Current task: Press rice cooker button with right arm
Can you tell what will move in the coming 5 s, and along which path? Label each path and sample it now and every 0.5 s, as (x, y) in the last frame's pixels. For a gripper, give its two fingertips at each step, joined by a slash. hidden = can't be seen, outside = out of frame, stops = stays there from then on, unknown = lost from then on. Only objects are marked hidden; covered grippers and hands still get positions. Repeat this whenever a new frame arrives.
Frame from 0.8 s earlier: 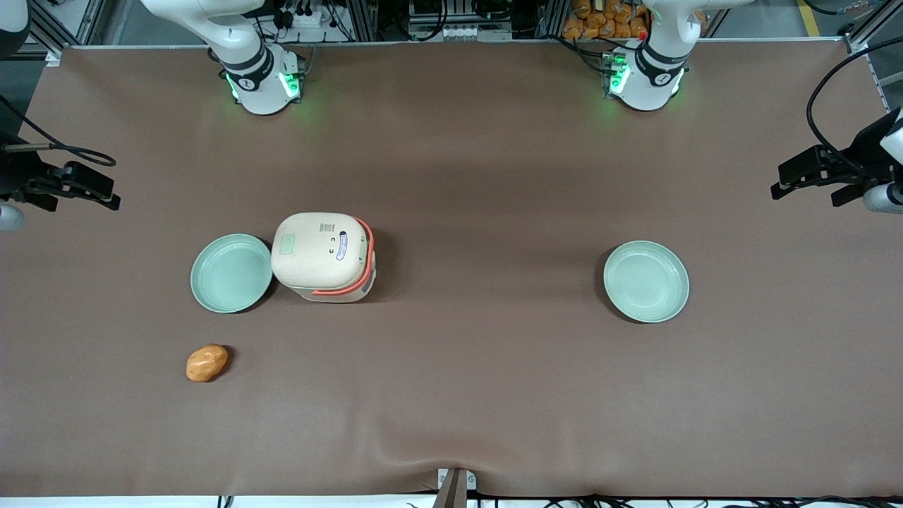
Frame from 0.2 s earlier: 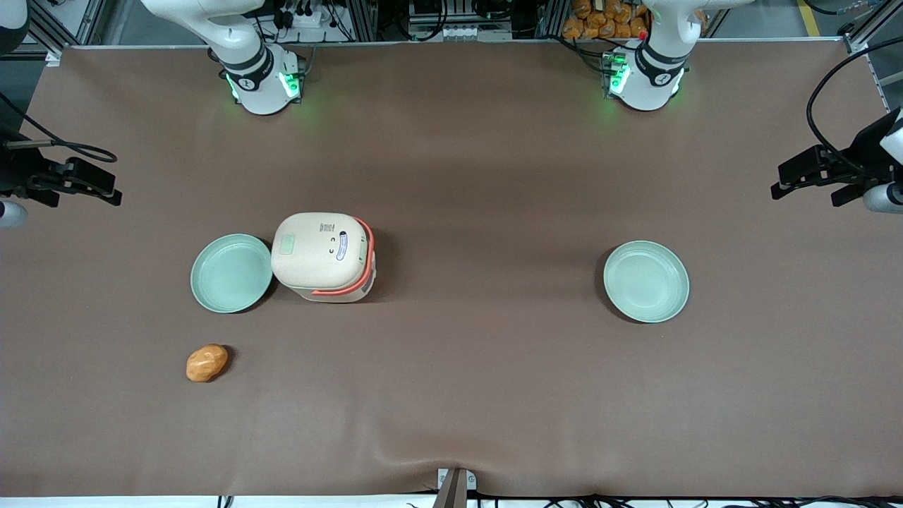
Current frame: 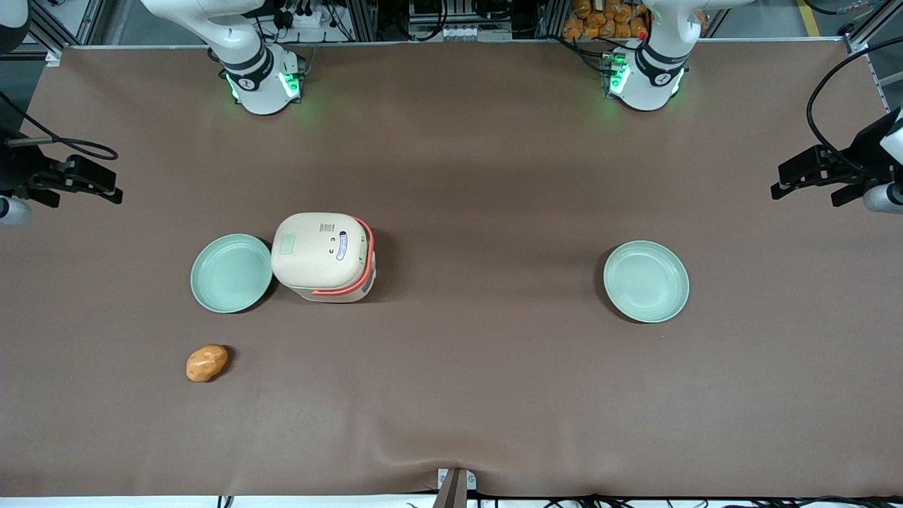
gripper: (63, 202)/(120, 199) (88, 203)/(144, 194) (163, 228)/(215, 214) (238, 240)/(248, 237) (270, 244)/(270, 244) (280, 246)/(281, 246) (282, 247)/(283, 247) (283, 247)/(284, 247) (284, 247)/(284, 247) (277, 255)/(284, 253) (267, 258)/(293, 250)

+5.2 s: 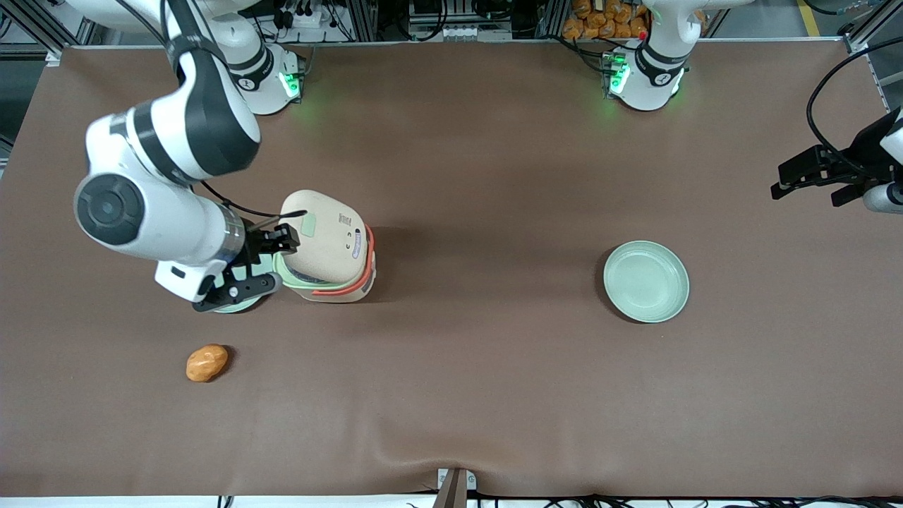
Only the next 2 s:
gripper: (259, 258)/(293, 247) (220, 244)/(271, 226) (112, 202)/(170, 189) (58, 180)/(116, 176) (47, 178)/(108, 176)

